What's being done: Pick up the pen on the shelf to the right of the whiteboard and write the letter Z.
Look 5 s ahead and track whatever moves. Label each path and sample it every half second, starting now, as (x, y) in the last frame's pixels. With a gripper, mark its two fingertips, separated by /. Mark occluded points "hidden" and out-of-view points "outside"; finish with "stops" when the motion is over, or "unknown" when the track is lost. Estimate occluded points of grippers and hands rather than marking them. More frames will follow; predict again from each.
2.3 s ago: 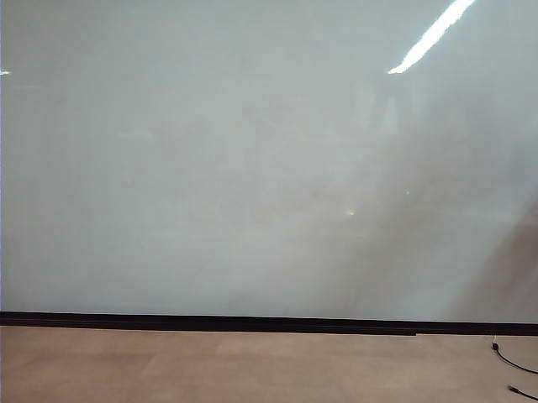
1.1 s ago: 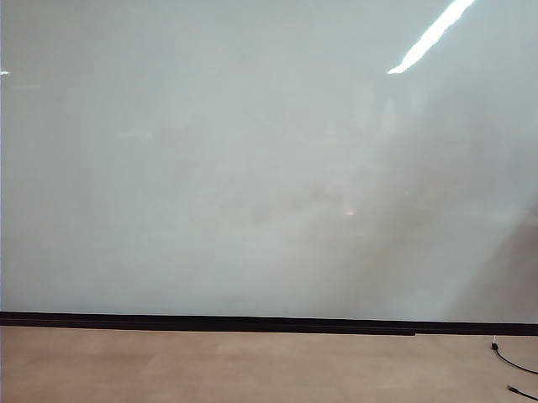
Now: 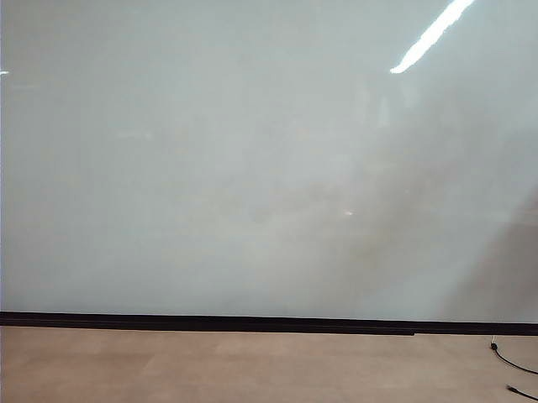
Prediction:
white marker pen: hidden hidden (408, 117) (317, 98) (297, 91) (293, 98) (295, 109) (310, 112) (335, 111) (312, 116) (292, 143)
robot's right gripper: outside outside (410, 107)/(415, 108) (319, 90)/(323, 90) (307, 76)/(310, 77) (298, 97)/(301, 99) (305, 104)/(309, 106) (316, 106)/(319, 107) (348, 102)/(351, 103) (323, 95)/(327, 97) (293, 152)/(297, 152)

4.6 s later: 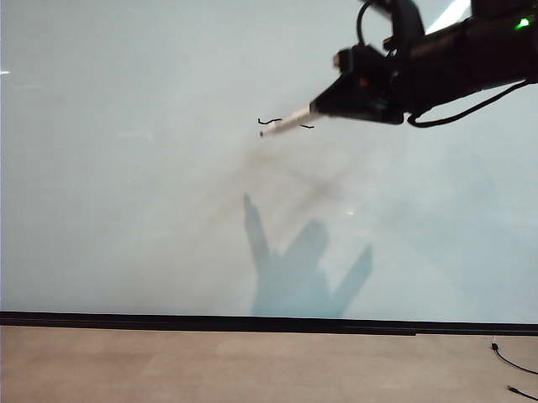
white marker pen: (300, 118) (290, 150) (289, 162) (293, 160) (303, 148) (312, 135) (323, 122) (333, 110) (327, 109) (312, 125) (297, 158)
robot's right gripper: (313, 106)/(316, 107) (292, 154)/(295, 154) (299, 153)/(302, 153) (303, 147)/(307, 147) (312, 134)/(316, 133) (323, 120)/(327, 119) (334, 104)/(338, 104) (345, 92)/(349, 92) (349, 85)/(353, 85) (334, 104)/(338, 104) (298, 155)/(302, 156)

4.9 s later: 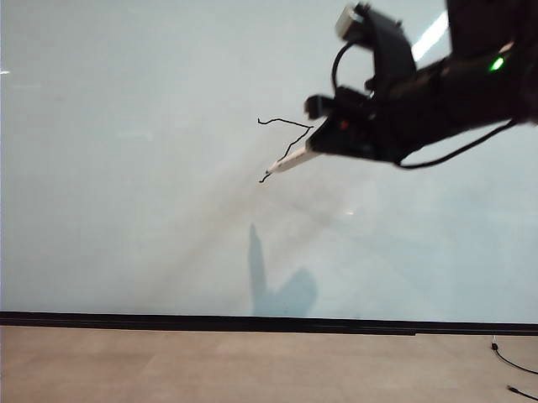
white marker pen: (298, 157) (294, 162) (290, 166) (287, 170) (295, 171) (307, 172) (318, 169) (335, 167) (356, 146) (412, 108) (474, 95)
robot's right gripper: (307, 146)/(312, 146) (291, 154)/(296, 155) (290, 160)/(294, 160) (293, 162)/(298, 163) (304, 164)/(308, 165) (317, 162)/(322, 163) (321, 160)/(325, 161) (350, 160)/(354, 161) (345, 120)/(350, 121) (426, 105)/(431, 106) (504, 81)/(510, 82)

